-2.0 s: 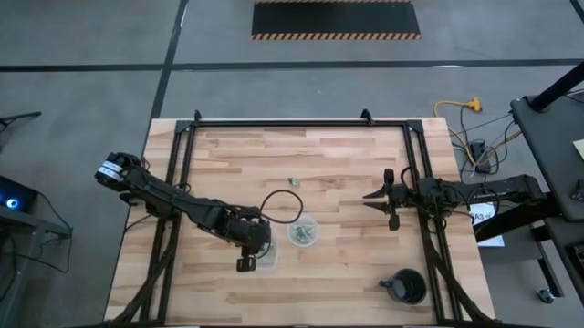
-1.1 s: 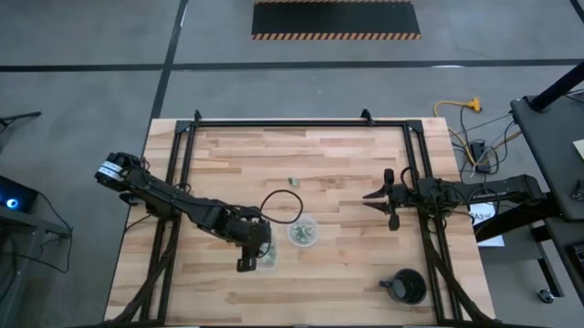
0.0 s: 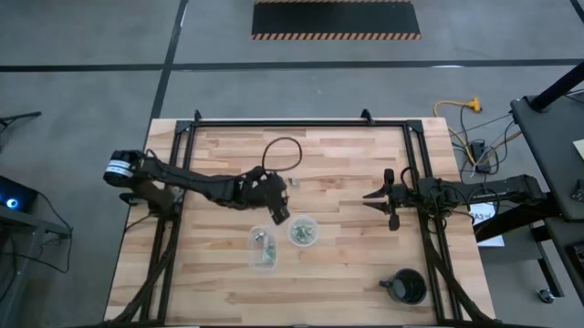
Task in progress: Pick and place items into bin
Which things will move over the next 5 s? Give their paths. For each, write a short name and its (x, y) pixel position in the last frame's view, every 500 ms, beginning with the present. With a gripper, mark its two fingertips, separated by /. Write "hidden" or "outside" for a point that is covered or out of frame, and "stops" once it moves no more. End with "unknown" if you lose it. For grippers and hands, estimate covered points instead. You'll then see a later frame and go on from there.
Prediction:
robot's left gripper: (283, 187)/(288, 194) (286, 177)/(291, 183) (289, 170)/(295, 177) (291, 172)/(296, 179) (292, 176)/(297, 183) (296, 177)/(300, 184) (294, 176)/(299, 182) (296, 177)/(296, 178) (296, 180)/(296, 180) (296, 195)/(296, 195) (292, 226)/(292, 226)

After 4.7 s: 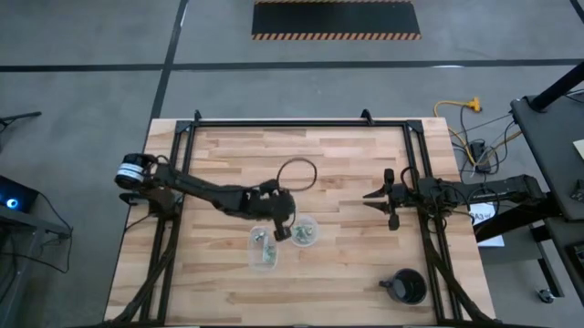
small metal bolt: hidden hidden (283, 261) hidden hidden hidden hidden hidden hidden (263, 256) (263, 256)
robot's left gripper: (294, 208)/(294, 208) (290, 236)/(290, 236) (283, 257)/(283, 257) (276, 261)/(276, 261) (266, 256)/(266, 256) (264, 253)/(264, 253) (263, 251)/(263, 259) (268, 250)/(268, 260) (282, 219)/(283, 229) (287, 218)/(288, 228) (288, 216)/(288, 226)

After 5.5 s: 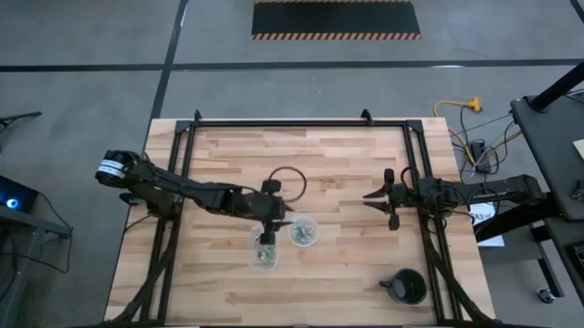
robot's left gripper: (293, 210)/(292, 220) (281, 203)/(280, 213) (262, 191)/(262, 200) (249, 187)/(249, 196) (242, 186)/(242, 195) (235, 187)/(235, 196) (228, 191)/(227, 200) (227, 192)/(226, 201) (230, 196)/(229, 205) stops

